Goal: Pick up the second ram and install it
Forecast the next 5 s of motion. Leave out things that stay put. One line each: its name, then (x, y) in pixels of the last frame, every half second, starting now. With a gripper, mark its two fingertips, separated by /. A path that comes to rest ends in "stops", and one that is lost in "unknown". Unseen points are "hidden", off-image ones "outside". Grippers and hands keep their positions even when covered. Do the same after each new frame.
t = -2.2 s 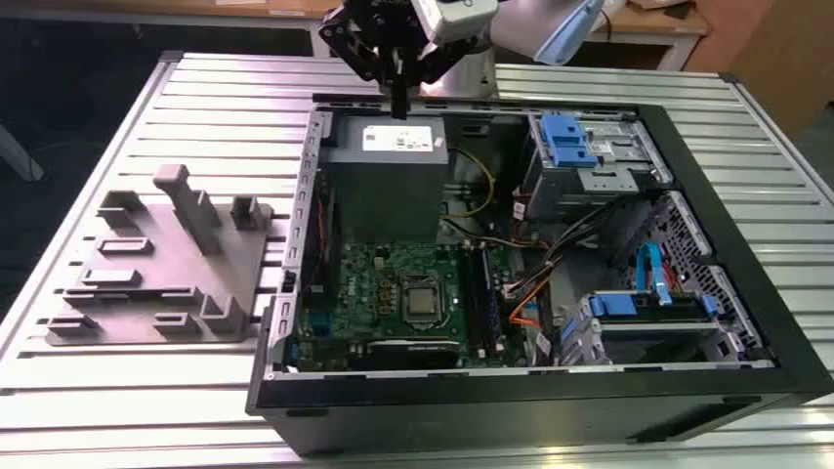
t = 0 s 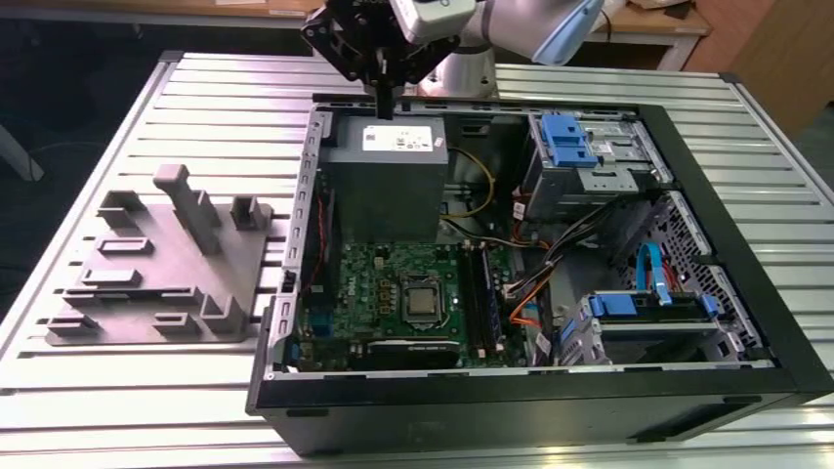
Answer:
gripper: (384, 122)/(384, 122) (373, 123)/(373, 123) (363, 123)/(363, 123) (354, 124)/(354, 124) (342, 124)/(342, 124) (330, 124)/(330, 124) (314, 125)/(314, 125) (296, 126)/(296, 126) (277, 127)/(277, 127) (260, 128)/(260, 128) (243, 129)/(243, 129)

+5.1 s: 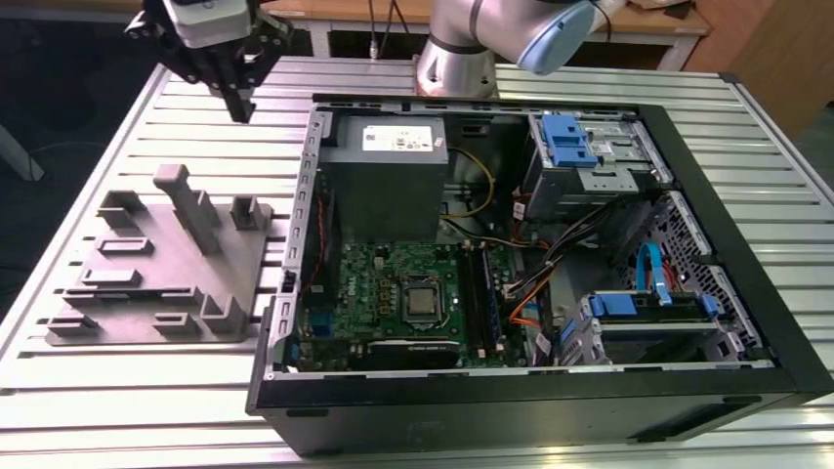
gripper: (239, 129)/(239, 129) (221, 130)/(221, 130) (206, 133)/(206, 133) (193, 135)/(193, 135) (180, 137)/(180, 137) (164, 141)/(164, 141) (154, 145)/(154, 145) (149, 149)/(149, 149) (148, 149)/(148, 149) (146, 153)/(146, 153) (142, 160)/(142, 160)

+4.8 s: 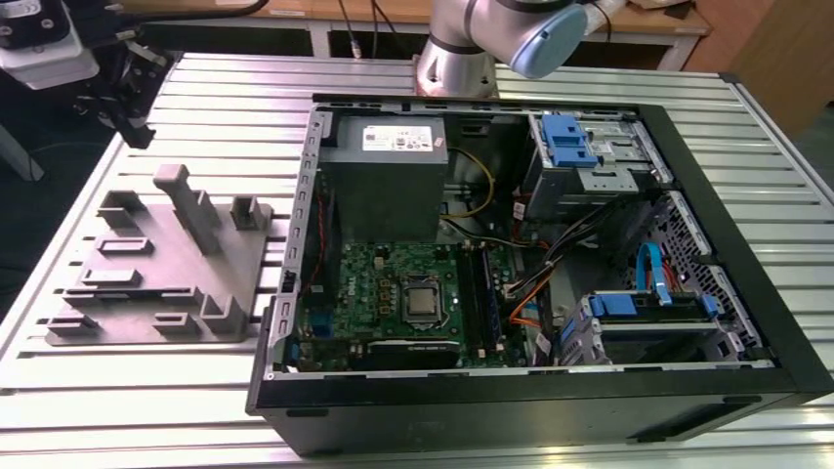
gripper: (143, 157)/(143, 157) (140, 164)/(140, 164) (134, 168)/(134, 168) (127, 171)/(127, 171) (119, 175)/(119, 175) (114, 179)/(114, 179) (110, 185)/(110, 185) (109, 191)/(109, 191) (108, 198)/(108, 198) (107, 206)/(107, 206) (105, 213)/(105, 213)

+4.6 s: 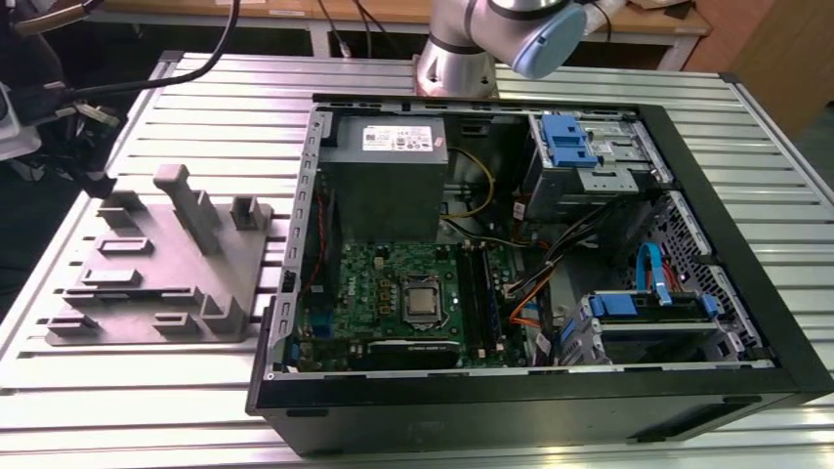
gripper: (106, 207)/(106, 207) (104, 214)/(104, 214) (103, 222)/(103, 222) (105, 229)/(105, 229) (107, 236)/(107, 236) (108, 241)/(108, 241) (108, 247)/(108, 247) (108, 251)/(108, 251) stops

